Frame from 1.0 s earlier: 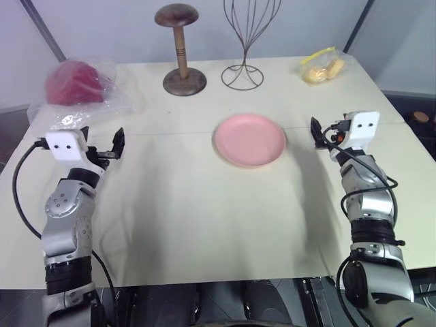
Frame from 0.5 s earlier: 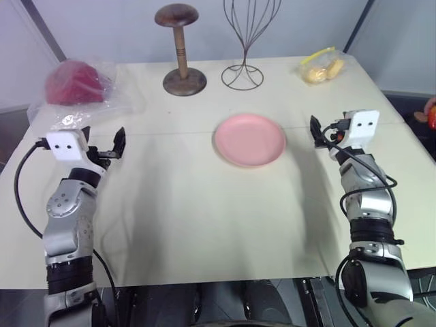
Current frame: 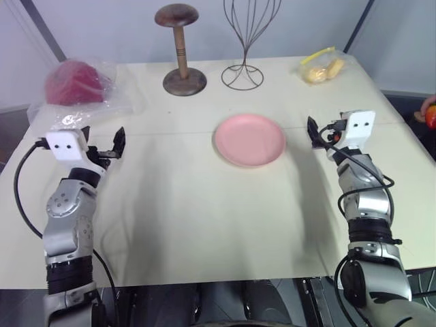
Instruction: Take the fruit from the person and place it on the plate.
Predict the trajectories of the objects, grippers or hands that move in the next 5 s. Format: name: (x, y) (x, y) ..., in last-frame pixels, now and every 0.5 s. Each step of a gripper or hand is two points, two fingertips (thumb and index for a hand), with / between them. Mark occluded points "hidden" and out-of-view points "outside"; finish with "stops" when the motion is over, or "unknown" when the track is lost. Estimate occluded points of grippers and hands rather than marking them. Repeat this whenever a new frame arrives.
red-orange toy strawberry: (434, 117) (434, 119) (428, 103) (314, 66) (290, 58) (287, 67) (286, 78) (289, 80) (281, 87) (257, 115) (239, 131)
left gripper: (90, 125)/(123, 126) (89, 125)/(123, 126) (89, 124)/(123, 124) (90, 123)/(123, 124) (105, 120)/(136, 126) (140, 116)/(164, 137) (159, 122)/(177, 149) (161, 126)/(179, 153) (160, 127)/(179, 153) (154, 135)/(174, 159) (151, 137)/(172, 161)
right gripper: (309, 116)/(341, 112) (309, 115)/(341, 112) (309, 115)/(341, 112) (309, 115)/(341, 112) (309, 115)/(341, 112) (301, 110)/(331, 107) (286, 102)/(312, 100) (266, 96)/(291, 91) (270, 98)/(284, 93) (247, 125)/(262, 116) (234, 138)/(257, 121)
person's hand: (435, 111)/(422, 115) (435, 111)/(423, 114) (435, 91)/(416, 95) (326, 59)/(304, 56) (303, 52)/(280, 50) (300, 60)/(279, 58) (299, 68)/(280, 68) (303, 70)/(286, 72) (302, 66)/(288, 73) outside outside

